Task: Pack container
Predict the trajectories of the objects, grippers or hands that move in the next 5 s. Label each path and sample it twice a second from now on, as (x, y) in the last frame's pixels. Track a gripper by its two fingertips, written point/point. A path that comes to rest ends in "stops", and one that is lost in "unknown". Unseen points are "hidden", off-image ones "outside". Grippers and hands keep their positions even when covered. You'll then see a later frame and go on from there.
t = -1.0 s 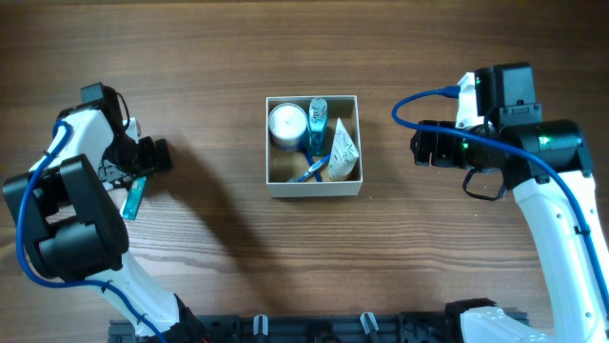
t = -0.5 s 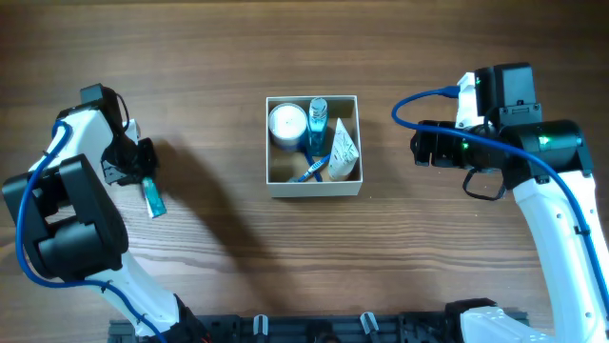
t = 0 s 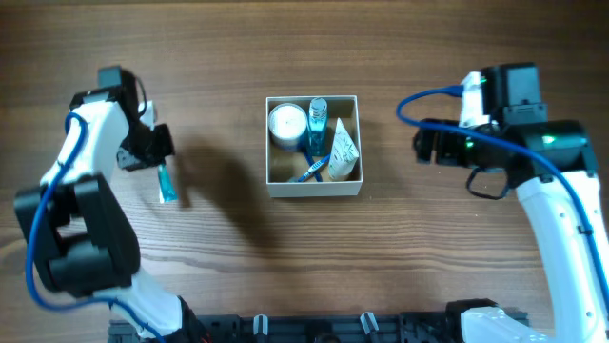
small teal toothpaste tube: (165, 179) (247, 145) (291, 156) (295, 151) (299, 157) (298, 174) stops
robot's left gripper: (163, 163)/(164, 162) (279, 126)/(280, 126) (303, 137)/(303, 137) (307, 132)/(307, 132) (302, 121)/(322, 152) (265, 99)/(306, 130) (163, 103)/(213, 91) (175, 150)/(228, 145) (168, 209)/(221, 211) (168, 217)/(221, 218) (169, 217)/(221, 218)
robot's right gripper: (418, 142)/(468, 147) (467, 137)/(513, 161) (465, 139)/(510, 162) (465, 139)/(510, 162) (465, 139)/(510, 162) (450, 132)/(497, 147) (403, 95)/(453, 91) (421, 145)/(473, 145) (429, 203)/(481, 203) (430, 206)/(481, 206) (430, 191)/(483, 184)

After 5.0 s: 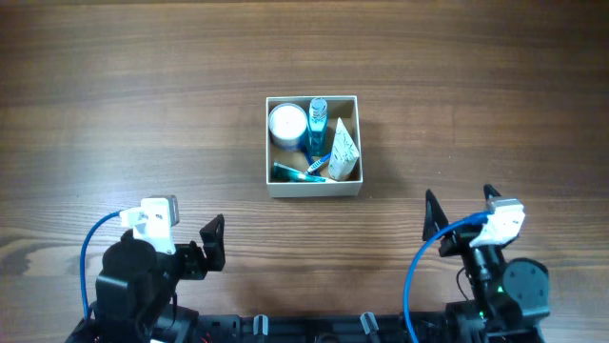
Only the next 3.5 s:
robot's left gripper: (169, 217)/(221, 218) (169, 217)/(221, 218) (169, 217)/(221, 218) (155, 226)/(207, 220) (130, 177)/(179, 167) (142, 189)/(189, 178) stops
robot's right gripper: (430, 191)/(483, 184) (419, 181)/(470, 172) stops

